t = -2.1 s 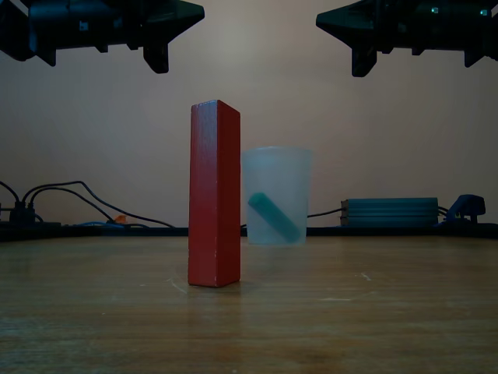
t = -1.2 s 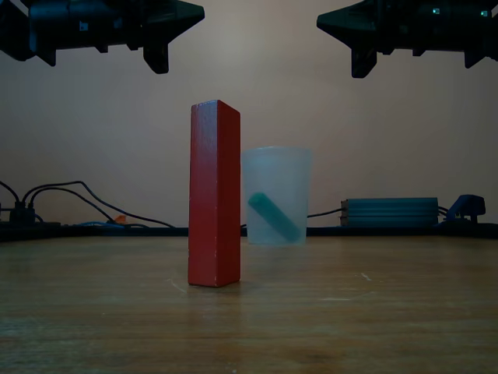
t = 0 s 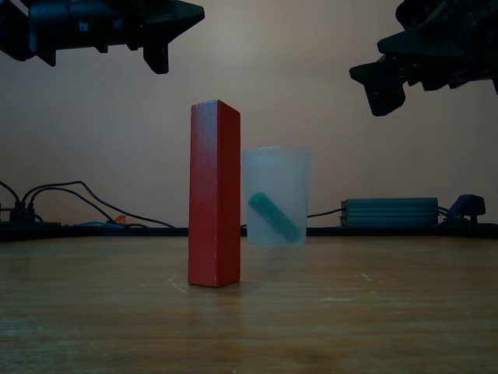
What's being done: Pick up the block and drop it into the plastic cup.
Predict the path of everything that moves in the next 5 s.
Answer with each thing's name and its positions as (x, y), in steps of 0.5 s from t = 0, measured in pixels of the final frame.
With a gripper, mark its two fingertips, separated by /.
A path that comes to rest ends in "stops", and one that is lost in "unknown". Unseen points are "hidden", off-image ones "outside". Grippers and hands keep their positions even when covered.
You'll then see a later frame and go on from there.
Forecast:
red wooden block: (215, 193) (215, 193) (215, 193) (215, 193) (215, 193) (215, 193) (215, 193) (215, 193) (215, 193) (218, 185) (229, 146)
right gripper: (378, 46)/(350, 72) (344, 78)/(318, 102) (310, 109)/(285, 132) (276, 141)/(253, 162) (267, 132)/(243, 157) (258, 123)/(232, 152) (243, 125)/(217, 153) (223, 140)/(196, 167) (205, 147)/(182, 169) (202, 147)/(188, 160) (215, 112)/(203, 126)

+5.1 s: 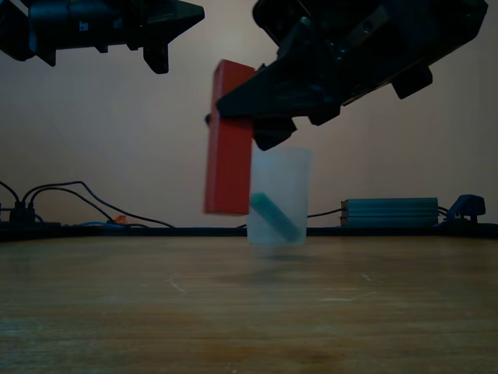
red wooden block: (231, 139) (289, 113) (294, 102) (293, 101) (281, 114) (274, 120) (264, 168) (256, 210) stops
right gripper: (217, 105)/(205, 119) (281, 89)/(272, 100) (287, 84)/(282, 92) (286, 87)/(285, 93) (273, 102)/(274, 107) (266, 108)/(267, 113) (268, 97)/(270, 110) (282, 85)/(284, 99) (318, 77)/(317, 84) (345, 78)/(344, 84) (351, 81)/(350, 87)

